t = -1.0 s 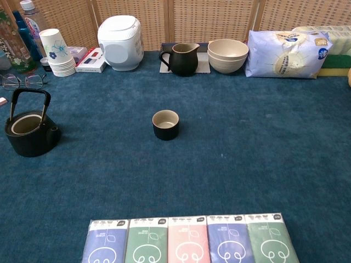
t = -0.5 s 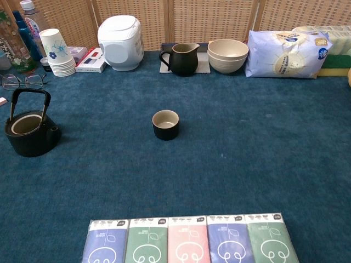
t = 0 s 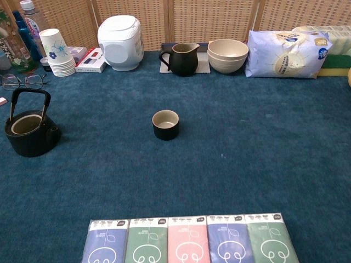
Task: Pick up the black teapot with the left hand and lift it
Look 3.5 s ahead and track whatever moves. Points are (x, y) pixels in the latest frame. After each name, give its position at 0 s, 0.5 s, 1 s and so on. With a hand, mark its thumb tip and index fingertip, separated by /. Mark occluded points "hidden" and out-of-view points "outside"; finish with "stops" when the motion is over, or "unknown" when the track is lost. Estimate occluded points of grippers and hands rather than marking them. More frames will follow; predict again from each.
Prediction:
black teapot: (32, 129) (32, 129) (32, 129) (32, 129) (37, 111) (55, 98) (80, 88) (81, 82)
left robot hand: outside (26, 101)/(61, 54) (41, 115)/(63, 78) (38, 108)/(33, 100) (43, 94)/(30, 88) (63, 76)/(50, 69) (88, 63)/(76, 56) (90, 59)/(80, 51)

